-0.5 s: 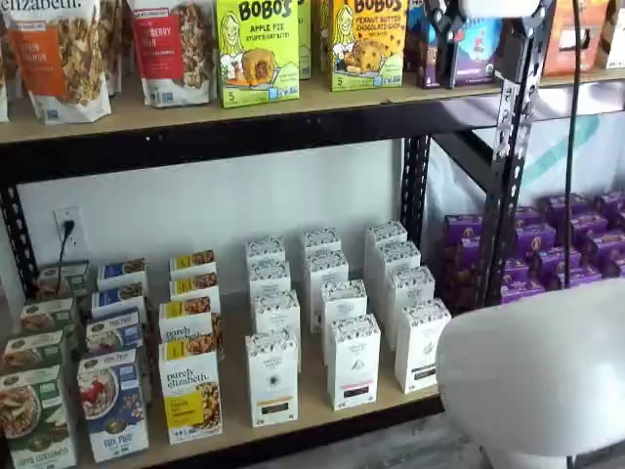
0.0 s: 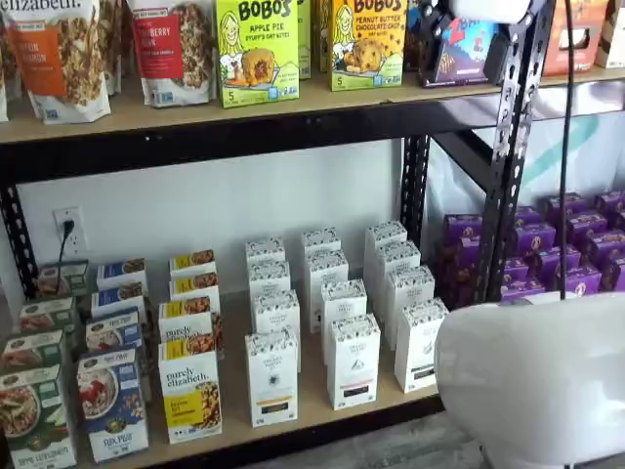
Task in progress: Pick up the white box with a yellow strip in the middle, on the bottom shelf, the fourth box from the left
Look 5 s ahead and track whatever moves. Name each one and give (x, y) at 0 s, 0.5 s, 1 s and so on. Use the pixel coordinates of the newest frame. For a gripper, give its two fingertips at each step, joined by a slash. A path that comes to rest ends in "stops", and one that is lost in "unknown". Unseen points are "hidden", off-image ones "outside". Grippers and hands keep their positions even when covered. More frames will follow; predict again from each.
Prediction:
gripper: (432, 70)/(491, 74) (425, 85)/(483, 90) (417, 113)/(474, 118) (400, 150)/(456, 150) (387, 195)/(440, 189) (368, 226)/(420, 220) (344, 249)/(392, 243) (330, 270)/(377, 265) (322, 284)/(366, 279) (310, 294)/(352, 289) (298, 304)/(339, 299)

